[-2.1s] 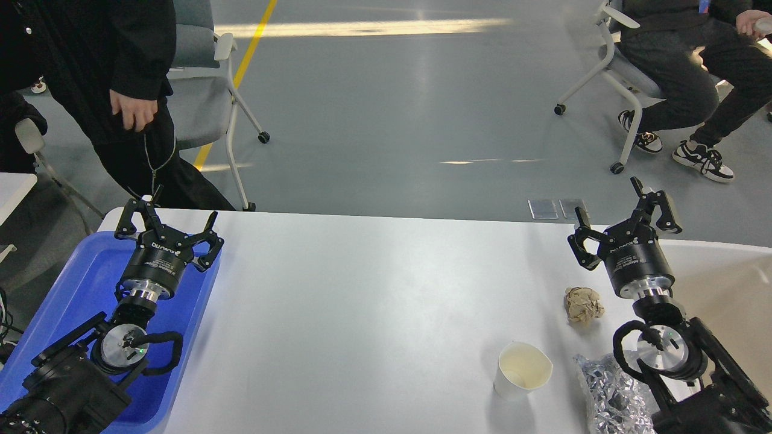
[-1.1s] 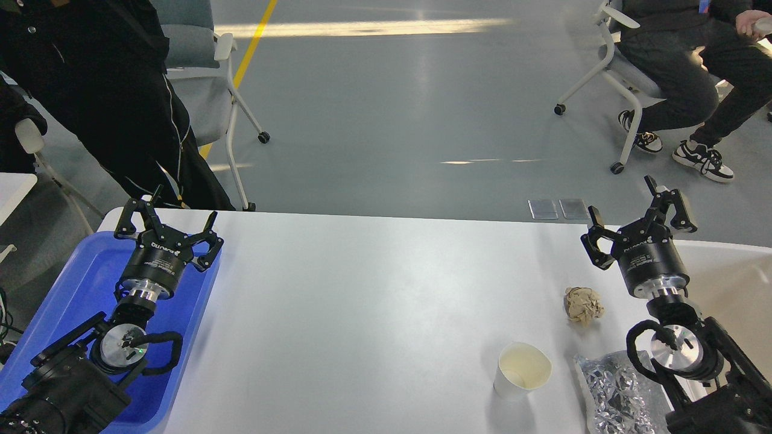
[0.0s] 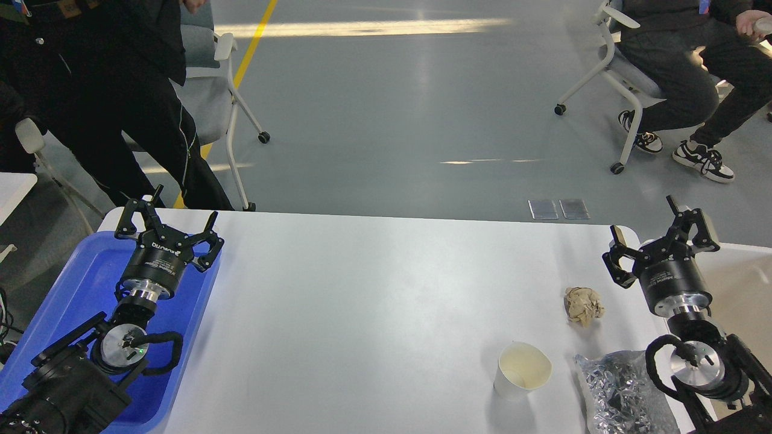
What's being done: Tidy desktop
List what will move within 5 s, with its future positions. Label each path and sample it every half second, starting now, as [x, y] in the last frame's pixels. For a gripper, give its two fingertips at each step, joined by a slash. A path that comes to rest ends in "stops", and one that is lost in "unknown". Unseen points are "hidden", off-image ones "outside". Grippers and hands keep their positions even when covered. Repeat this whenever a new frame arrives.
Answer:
white paper cup: [521, 370] [521, 370] [521, 370] [521, 370] [521, 370] [521, 370] [522, 369] [525, 363] [538, 320] [571, 228] [618, 171]
robot's right gripper: [679, 200]/[626, 225] [645, 182]/[610, 222] [600, 207]/[607, 244] [545, 260]/[572, 272] [527, 329]/[556, 316] [521, 353]/[549, 337] [528, 351]/[532, 348] [534, 353]/[534, 353] [550, 311]/[550, 311] [584, 211]/[584, 211] [636, 152]/[636, 152]

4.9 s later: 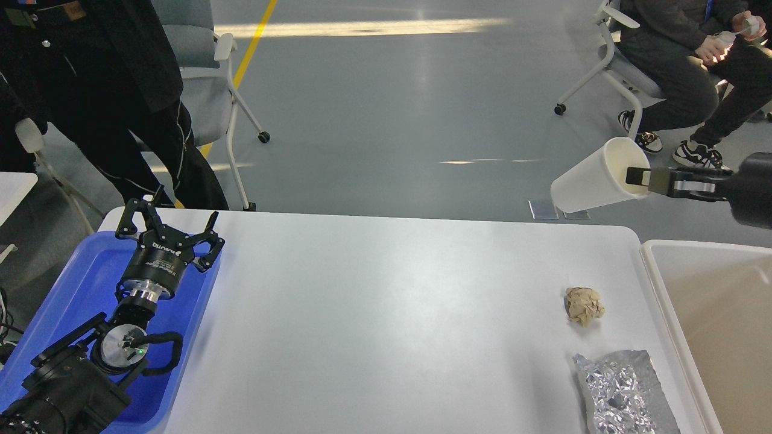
white paper cup: [601, 176] [663, 157] [724, 180] [754, 245] [763, 302] [753, 334] [747, 342] hidden hidden hidden hidden
robot's right gripper: [618, 164]/[618, 164] [688, 147]/[688, 147] outside outside outside outside outside outside outside outside [709, 133]/[667, 172]

